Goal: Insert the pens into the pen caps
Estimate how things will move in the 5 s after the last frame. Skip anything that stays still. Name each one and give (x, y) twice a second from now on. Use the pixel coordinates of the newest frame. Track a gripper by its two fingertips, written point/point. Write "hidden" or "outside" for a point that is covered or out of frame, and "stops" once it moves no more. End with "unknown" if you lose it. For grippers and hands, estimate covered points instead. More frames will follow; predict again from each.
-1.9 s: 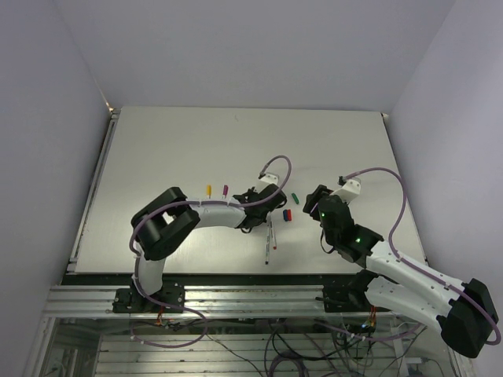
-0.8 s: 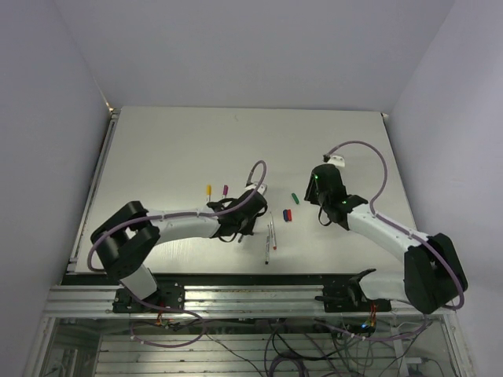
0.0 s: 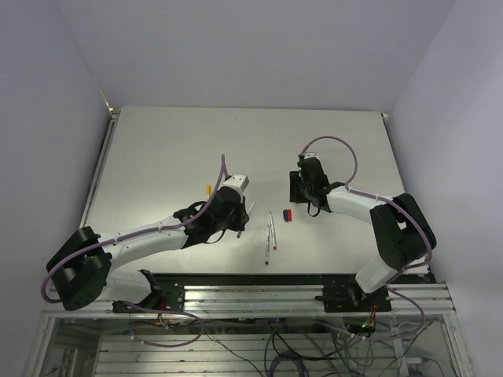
white pen with green end: (246, 219) (246, 218) (247, 216) (255, 210) (263, 200) (267, 197) stops
green pen cap: hidden hidden hidden (293, 177) (291, 171) (286, 168) (283, 168) (282, 170) (278, 172) (274, 175) (268, 177)
robot's left gripper: (247, 218)/(247, 218) (247, 216)/(247, 216) (247, 217)/(247, 217) (255, 211)/(255, 211) (266, 200)/(266, 200) (269, 197)/(269, 197) (270, 200)/(270, 200) (271, 201)/(271, 201) (272, 199)/(272, 199) (271, 196)/(271, 196) (268, 196)/(268, 196)
robot's right gripper: (291, 195)/(303, 194) (291, 196)/(299, 196) (294, 194)/(296, 194) (294, 176)/(295, 176) (292, 168)/(293, 168) (287, 165)/(287, 164) (284, 166)/(285, 165) (283, 167)/(284, 166) (281, 168)/(282, 168) (274, 173)/(274, 173) (268, 175)/(269, 175)

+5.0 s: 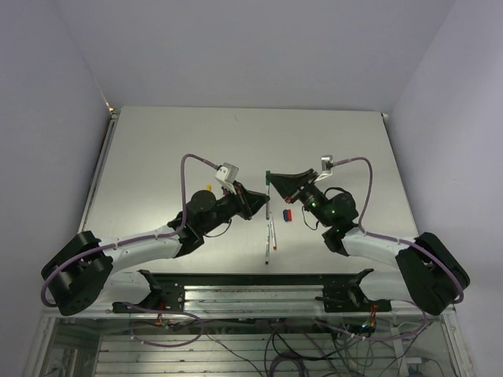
white pen with green end: (268, 198) (261, 200) (257, 201) (250, 198) (239, 203) hidden hidden (233, 210) stops
green pen cap: (268, 177) (260, 181) (256, 182) (247, 180) (239, 185) hidden hidden hidden (233, 194) stops
robot's left gripper: (268, 196)/(268, 196) (261, 197)/(261, 197) (256, 198)/(256, 198) (250, 191)/(250, 191) (239, 203)/(239, 203) (236, 206)/(236, 206) (232, 206)/(238, 207) (234, 196)/(241, 197) (246, 221)/(257, 225) (257, 244)/(269, 251) (258, 245)/(270, 252)
robot's right gripper: (268, 175)/(268, 175) (260, 180)/(261, 180) (255, 182)/(256, 181) (251, 185)/(260, 182) (274, 180)/(286, 179) (279, 188)/(292, 189) (280, 191)/(293, 191) (282, 191)/(295, 192) (296, 196)/(310, 200) (301, 198)/(314, 203) (302, 200)/(314, 205)

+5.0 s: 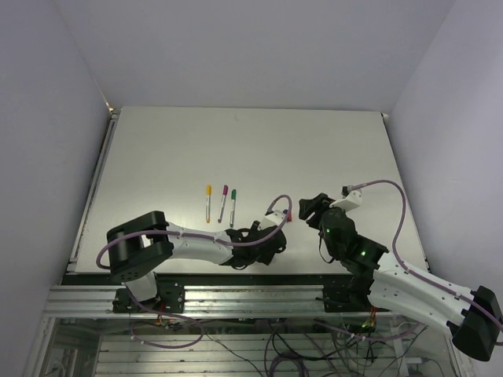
robot's left gripper: (258, 245)/(270, 252) (259, 245)/(264, 248) (254, 240)/(254, 240) (252, 235)/(252, 235) (250, 233)/(250, 233) stops
robot's right gripper: (302, 200)/(314, 205) (302, 200)/(315, 205) (299, 207)/(307, 209) (289, 211)/(292, 211) (286, 212)/(289, 212) (283, 212)/(287, 212) (285, 213)/(288, 213) (284, 212)/(287, 212) (282, 210)/(286, 210) (282, 208)/(284, 208) (283, 197)/(285, 197)

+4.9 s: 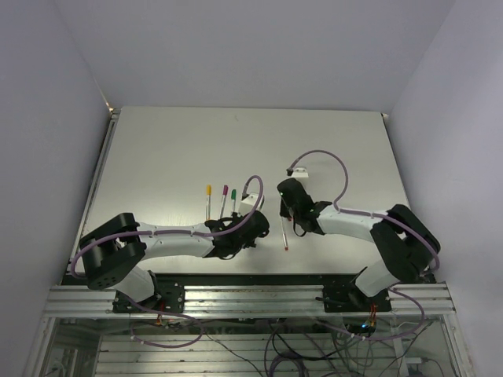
blue pen cap: hidden (286, 182) (284, 177) (282, 174) (282, 174) (282, 176) (282, 177) (281, 178) (278, 185) (276, 186) (272, 185)
robot's left gripper: (250, 232)/(250, 232) (260, 218)/(260, 218) (273, 213)/(273, 213) (272, 212)/(272, 212) (272, 211)/(272, 211) (272, 212)/(272, 212) (272, 212)/(272, 212) (271, 212)/(271, 212) (270, 213)/(270, 213) (269, 210)/(269, 210) (266, 206)/(266, 206)
robot's right gripper: (283, 204)/(285, 204) (286, 183)/(288, 183) (286, 173)/(287, 173) (284, 172)/(285, 172) (283, 172)/(284, 172) (283, 175)/(284, 175) (283, 175)/(284, 175) (283, 175)/(284, 175) (280, 183)/(280, 183) (278, 185)/(278, 184) (273, 184)/(273, 184)

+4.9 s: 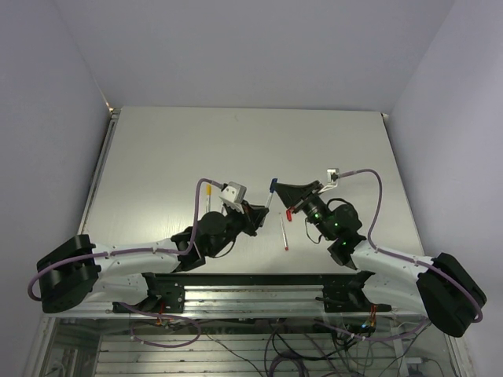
white pen with blue end: (267, 205) (264, 204) (260, 203) (256, 200) (256, 203) hidden hidden hidden (244, 206) stops
blue pen cap: (273, 185) (268, 185) (264, 186) (258, 181) (257, 186) hidden hidden hidden hidden hidden (245, 191)
robot's left gripper: (267, 207)/(267, 207) (263, 204)/(263, 204) (259, 205)/(259, 205) (257, 197)/(257, 197) (256, 209)/(256, 209) (251, 207)/(251, 207) (245, 206)/(246, 206) (240, 204)/(247, 204) (251, 207)/(260, 208) (269, 222)/(286, 227) (272, 227)/(288, 233)
robot's right gripper: (274, 185)/(274, 184) (269, 184)/(270, 184) (264, 188)/(265, 188) (255, 188)/(264, 186) (280, 174)/(302, 176) (292, 178)/(315, 183) (292, 181)/(316, 186) (291, 183)/(316, 188) (295, 182)/(319, 188) (302, 184)/(325, 191) (307, 186)/(329, 195)

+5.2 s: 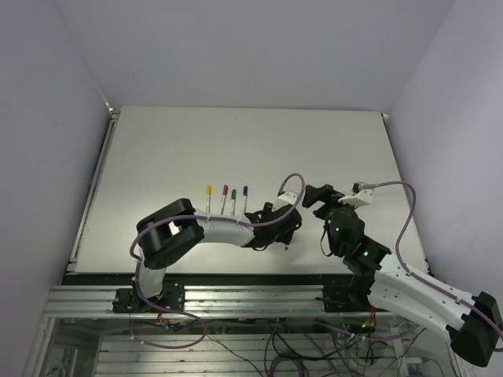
white pen with red end: (284, 232) hidden hidden (257, 235) (257, 232) (258, 230) (259, 229) (259, 229) (266, 223) (274, 217) (276, 217)
red pen cap: hidden hidden hidden (288, 214) (288, 214) hidden hidden hidden (288, 192) (291, 192) (292, 187)
robot's left gripper: (273, 227)/(289, 234) (268, 228)/(279, 233) (266, 231)/(266, 231) (261, 232)/(261, 232) (256, 230)/(256, 230) (258, 232)/(258, 232) (258, 231)/(258, 231) (258, 231)/(258, 231) (265, 225)/(265, 225) (274, 219)/(274, 219) (276, 219)/(276, 219)
robot's right gripper: (309, 185)/(330, 194) (309, 185)/(329, 194) (308, 186)/(329, 195) (298, 195)/(319, 201) (293, 205)/(307, 207) (287, 211)/(298, 211) (287, 211)/(289, 211) (287, 210)/(289, 210) (288, 186)/(290, 186) (293, 188)/(294, 188) (295, 182)/(296, 182)

